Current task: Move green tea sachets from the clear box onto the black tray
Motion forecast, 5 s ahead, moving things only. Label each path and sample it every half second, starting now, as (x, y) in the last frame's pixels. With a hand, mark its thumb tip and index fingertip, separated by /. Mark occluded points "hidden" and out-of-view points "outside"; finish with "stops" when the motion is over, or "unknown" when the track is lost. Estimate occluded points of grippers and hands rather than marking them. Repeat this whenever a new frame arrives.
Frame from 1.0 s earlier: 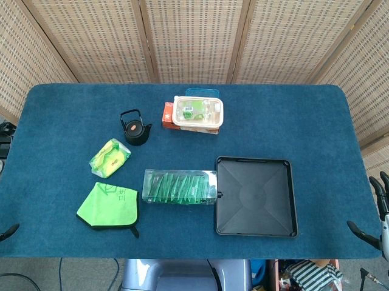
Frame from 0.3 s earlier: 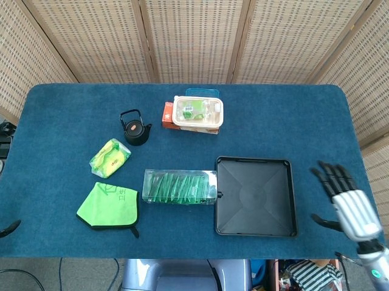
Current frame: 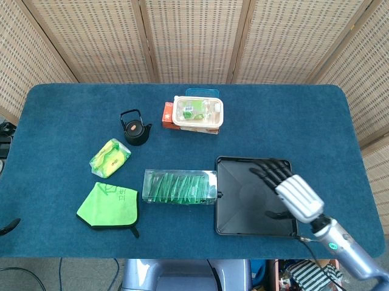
clear plastic box with hinged lid: (180, 187) (180, 187) (180, 187) (180, 187) (180, 187) (179, 185) (178, 182) (179, 172) stops
left robot hand: (20, 219)/(0, 179) (19, 218)/(0, 178) (19, 217)/(0, 178) (19, 217)/(0, 178) (16, 216)/(0, 177) (16, 216)/(0, 176) (15, 214)/(0, 175) stops
right robot hand: (266, 213)/(250, 169) (220, 209)/(196, 172) (201, 206)/(175, 173) (192, 202)/(167, 170) (187, 199)/(164, 169) (188, 193)/(167, 169) (201, 169)/(181, 141) (216, 156)/(202, 124) (207, 177)/(187, 152) (202, 193)/(182, 172) (203, 195)/(183, 176)

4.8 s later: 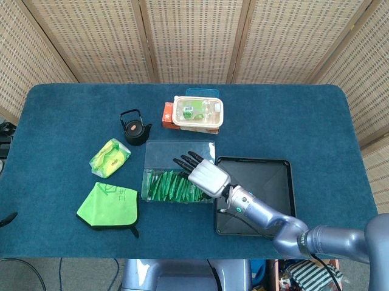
green tea sachet: (200, 187) (200, 187) (200, 187) (200, 187) (200, 187) (200, 187) (200, 187) (198, 187) (201, 181) (225, 181) (251, 192)
green tea sachet: (202, 187) (202, 187) (202, 187) (202, 187) (202, 187) (202, 187) (202, 187) (201, 187) (203, 182) (228, 181) (253, 193)
green tea sachet: (205, 187) (205, 187) (205, 187) (205, 187) (205, 187) (205, 187) (205, 187) (204, 187) (207, 183) (232, 182) (257, 194)
left robot hand: (17, 212)/(0, 173) (18, 213)/(0, 173) (18, 213)/(0, 173) (19, 213)/(0, 173) (20, 213)/(0, 173) (20, 213)/(0, 173) (21, 213)/(0, 174) (21, 214)/(0, 174) (22, 214)/(0, 175) stops
right robot hand: (202, 196)/(182, 175) (204, 195)/(184, 176) (204, 195)/(184, 179) (204, 194)/(185, 180) (204, 189)/(185, 173) (204, 190)/(188, 176) (202, 190)/(190, 178) (201, 185)/(192, 176) (207, 175)/(201, 168) (236, 173)/(230, 166) (259, 184)/(253, 177)

